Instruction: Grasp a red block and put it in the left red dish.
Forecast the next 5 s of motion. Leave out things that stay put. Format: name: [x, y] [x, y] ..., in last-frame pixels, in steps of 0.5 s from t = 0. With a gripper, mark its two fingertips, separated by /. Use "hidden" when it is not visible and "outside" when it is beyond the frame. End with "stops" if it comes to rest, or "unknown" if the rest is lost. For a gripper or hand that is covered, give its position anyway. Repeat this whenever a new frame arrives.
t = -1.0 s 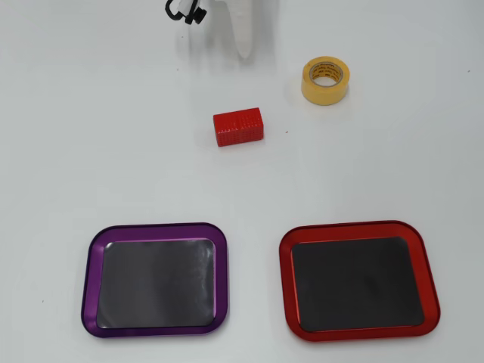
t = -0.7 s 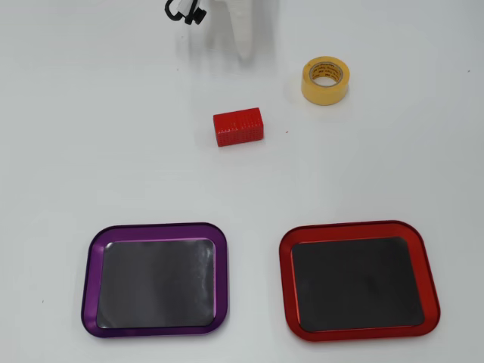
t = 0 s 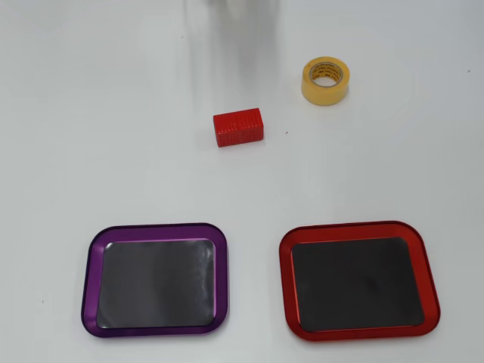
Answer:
red block: [238, 127] [238, 127] [238, 127] [238, 117] [322, 51] [394, 90] [397, 209] [403, 245] [405, 264] [405, 278] [405, 278]
gripper: [236, 28]/[236, 28] [241, 70]/[244, 102] [243, 98]/[246, 133] [240, 111]/[241, 122] [325, 66]/[331, 70] [402, 102]/[412, 100] [412, 223]/[421, 225] [402, 233]/[414, 237] [397, 212]/[422, 222] [378, 87]/[401, 97] [249, 14]/[257, 27]

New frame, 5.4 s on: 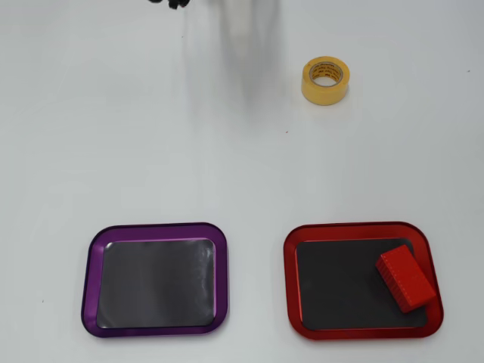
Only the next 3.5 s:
gripper: [233, 46]/[238, 56] [235, 56]/[235, 66] [236, 62]/[234, 70] [236, 56]/[236, 56] stops

